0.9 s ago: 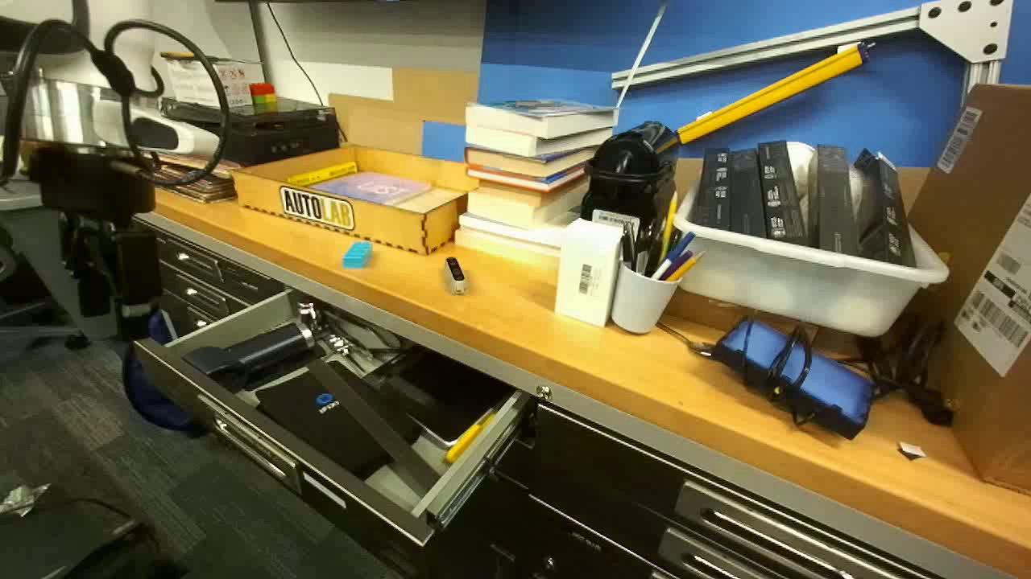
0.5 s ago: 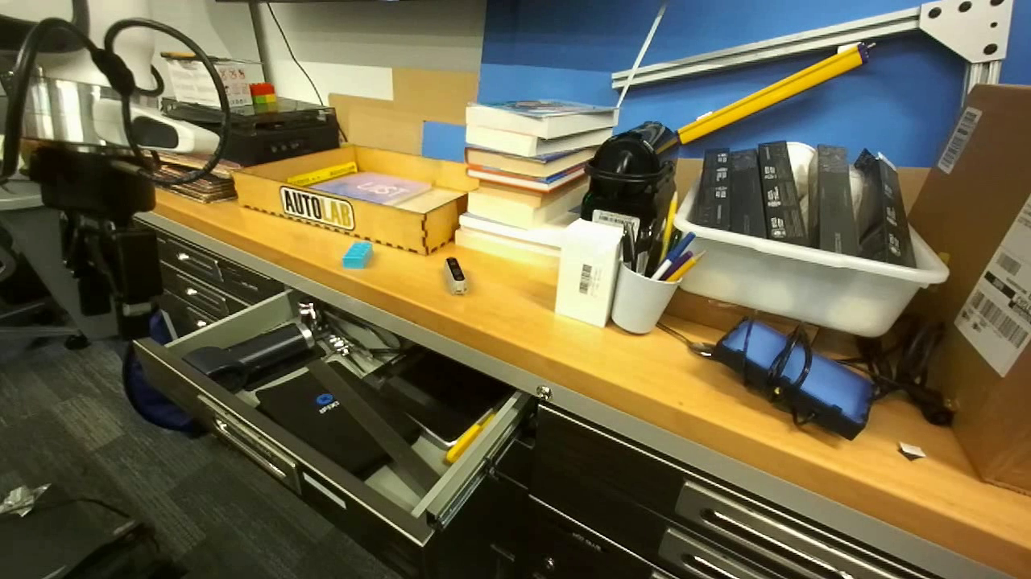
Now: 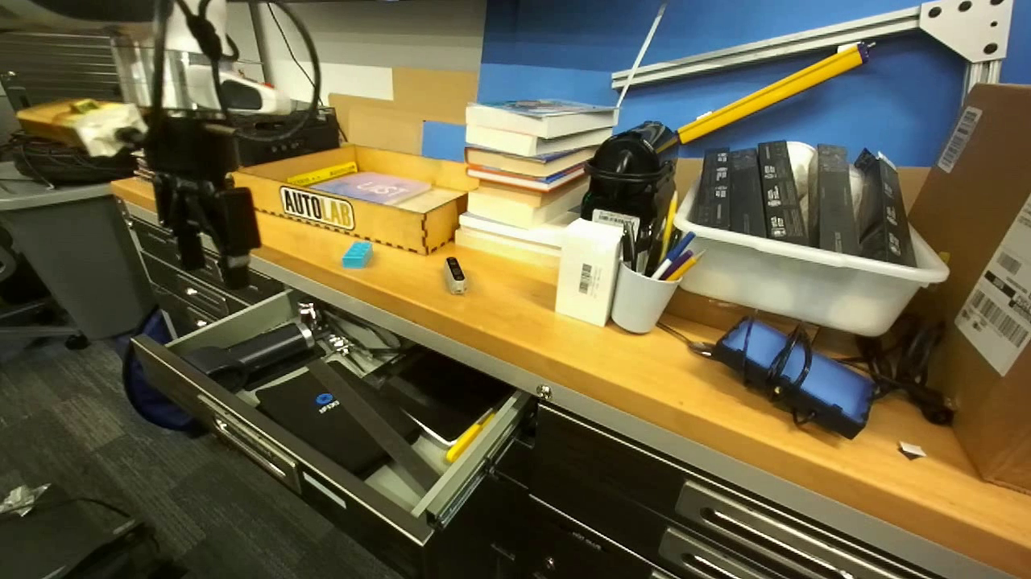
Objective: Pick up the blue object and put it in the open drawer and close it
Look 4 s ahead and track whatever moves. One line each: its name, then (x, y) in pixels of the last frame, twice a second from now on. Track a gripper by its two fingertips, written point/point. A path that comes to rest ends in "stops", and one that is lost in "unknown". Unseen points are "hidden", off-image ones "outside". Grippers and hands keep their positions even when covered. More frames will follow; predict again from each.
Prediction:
light blue block: (358, 254) (358, 254) (358, 254) (358, 254) (342, 259) (312, 289) (292, 358) (292, 392) (292, 392)
gripper: (239, 287)/(198, 271) (341, 239)/(294, 228) (382, 250)/(337, 241) (394, 261)/(350, 252) (365, 262)/(343, 259) (321, 284)/(305, 280) (289, 368)/(280, 359) (275, 409)/(261, 379) (206, 448)/(190, 402)

